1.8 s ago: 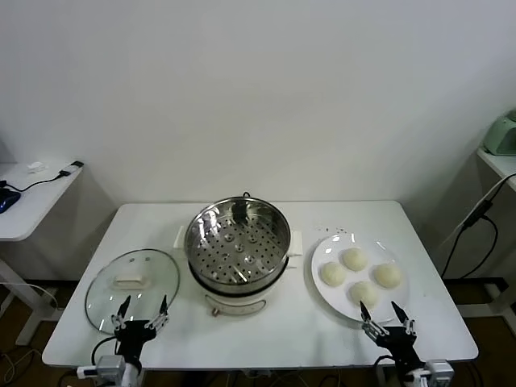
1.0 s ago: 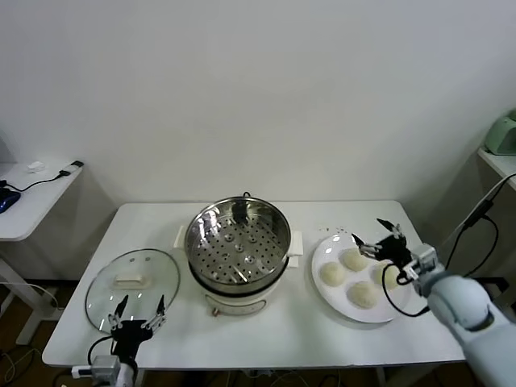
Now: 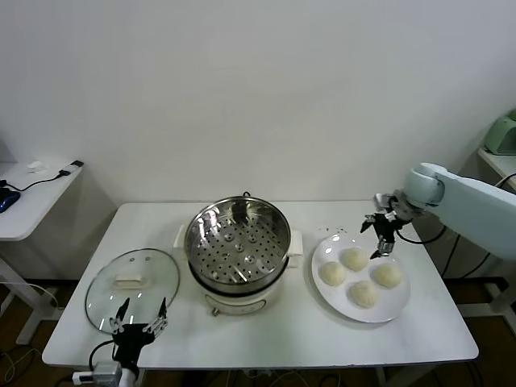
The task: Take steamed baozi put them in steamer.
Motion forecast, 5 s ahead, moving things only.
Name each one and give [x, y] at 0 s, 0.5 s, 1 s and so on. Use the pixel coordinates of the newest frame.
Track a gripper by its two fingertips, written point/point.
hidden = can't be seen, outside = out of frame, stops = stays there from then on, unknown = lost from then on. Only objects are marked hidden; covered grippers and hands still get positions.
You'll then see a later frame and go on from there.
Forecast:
white baozi: [355, 259] [354, 259] [353, 259] [336, 227] [310, 206] [258, 220] [243, 225] [236, 226] stops
robot's right gripper: [365, 236]/[374, 262] [360, 244]/[368, 269] [357, 250]/[361, 269] [352, 232]/[357, 249] [288, 195]/[301, 211] [248, 220]/[268, 225] [235, 224]/[253, 227] [228, 221]/[256, 225] [245, 207]/[275, 217] [328, 213]/[348, 239] [350, 250]/[359, 278]

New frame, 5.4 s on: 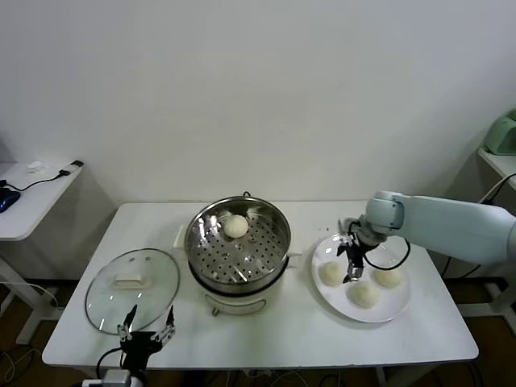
white baozi: [332, 273] [332, 273] [335, 261] [309, 217] [246, 223] [217, 241] [211, 245] stops
robot's left gripper: [135, 305]/[170, 305] [138, 305]/[173, 305] [142, 304]/[177, 305] [148, 297]/[184, 298] [154, 295]/[189, 297] [153, 295]/[188, 297] [156, 298]/[191, 299] [158, 298]/[193, 300] [156, 299]/[191, 301] [151, 301]/[186, 303] [152, 301]/[187, 303]
robot's right gripper: [340, 258]/[345, 285] [336, 264]/[338, 284] [340, 250]/[342, 267] [304, 205]/[307, 223] [243, 218]/[245, 237] [220, 233]/[221, 251] [215, 230]/[215, 257] [253, 202]/[258, 230] [349, 232]/[359, 261] [370, 271]/[380, 301] [369, 277]/[376, 306]

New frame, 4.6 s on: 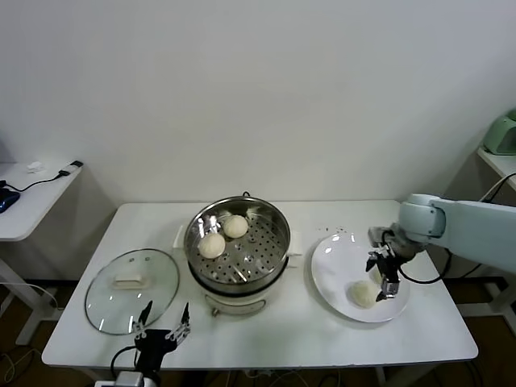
white baozi: [364, 293] [364, 293] [364, 293] [360, 277] [316, 263] [271, 249] [252, 256] [239, 267] stops
robot's right gripper: [371, 273]/[380, 303] [369, 277]/[375, 306] [367, 281]/[371, 304] [362, 262]/[369, 283] [320, 199]/[333, 220] [260, 236]/[284, 248] [236, 260]/[261, 265] [225, 268]/[250, 272] [224, 249]/[257, 256] [284, 197]/[309, 218] [368, 220]/[383, 248]

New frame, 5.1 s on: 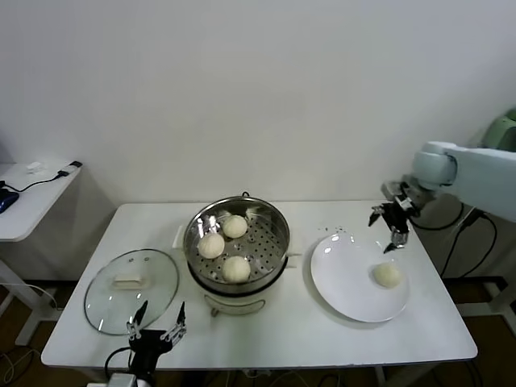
white baozi: [388, 275] [388, 275] [387, 275] [371, 249] [349, 229] [306, 231] [264, 233] [263, 241] stops
robot's left gripper: [146, 301]/[182, 302] [146, 305]/[181, 306] [146, 306]/[182, 307] [146, 304]/[182, 306] [150, 301]/[186, 303] [151, 299]/[187, 301] [149, 300]/[185, 302] [148, 298]/[184, 300] [148, 299]/[184, 300] [134, 289]/[170, 288] [119, 281]/[156, 278]
robot's right gripper: [375, 229]/[389, 256] [388, 254]/[399, 281] [389, 264]/[398, 288] [386, 260]/[393, 280] [347, 207]/[352, 228] [282, 202]/[287, 225] [269, 224]/[273, 246] [267, 233]/[270, 255] [264, 214]/[268, 242] [277, 155]/[269, 183] [339, 145]/[315, 164]

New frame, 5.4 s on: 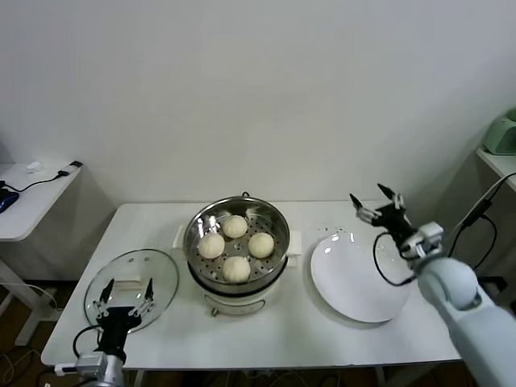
glass lid with white handle: [132, 291] [132, 291] [132, 291] [132, 291] [132, 291] [132, 291] [131, 291] [122, 283] [122, 264] [140, 243] [200, 239]
robot's left gripper: [112, 280]/[150, 279] [99, 279]/[139, 280] [91, 276]/[123, 286] [99, 279]/[117, 293] [107, 269]/[121, 284] [110, 264]/[123, 279] [117, 268]/[122, 274] [114, 268]/[115, 269] [88, 246]/[90, 247] [115, 218]/[116, 220] [181, 215]/[182, 217]
robot's right gripper: [381, 184]/[353, 194] [393, 246]/[363, 250] [389, 277]/[360, 278] [391, 287]/[362, 285] [391, 289]/[362, 288] [390, 290]/[360, 289] [389, 291]/[360, 289] [392, 287]/[362, 286] [396, 284]/[365, 282] [397, 286]/[365, 284] [400, 287]/[368, 286]

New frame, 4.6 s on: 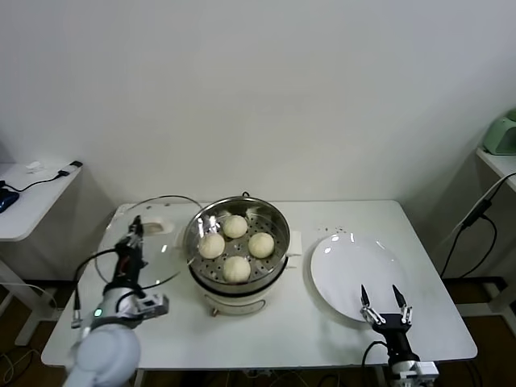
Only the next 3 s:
glass lid with white handle: [151, 243] [212, 239] [241, 239] [237, 241] stops
robot's left gripper: [128, 217]/[130, 219] [192, 214]/[193, 215] [227, 213]/[228, 215] [227, 216]/[227, 218] [227, 216]/[228, 220] [226, 209]/[234, 227] [175, 213]/[209, 229]
robot's right gripper: [397, 286]/[365, 285] [401, 288]/[369, 286] [409, 287]/[376, 284] [413, 282]/[379, 279] [412, 282]/[378, 278] [406, 281]/[373, 278] [407, 280]/[374, 277]

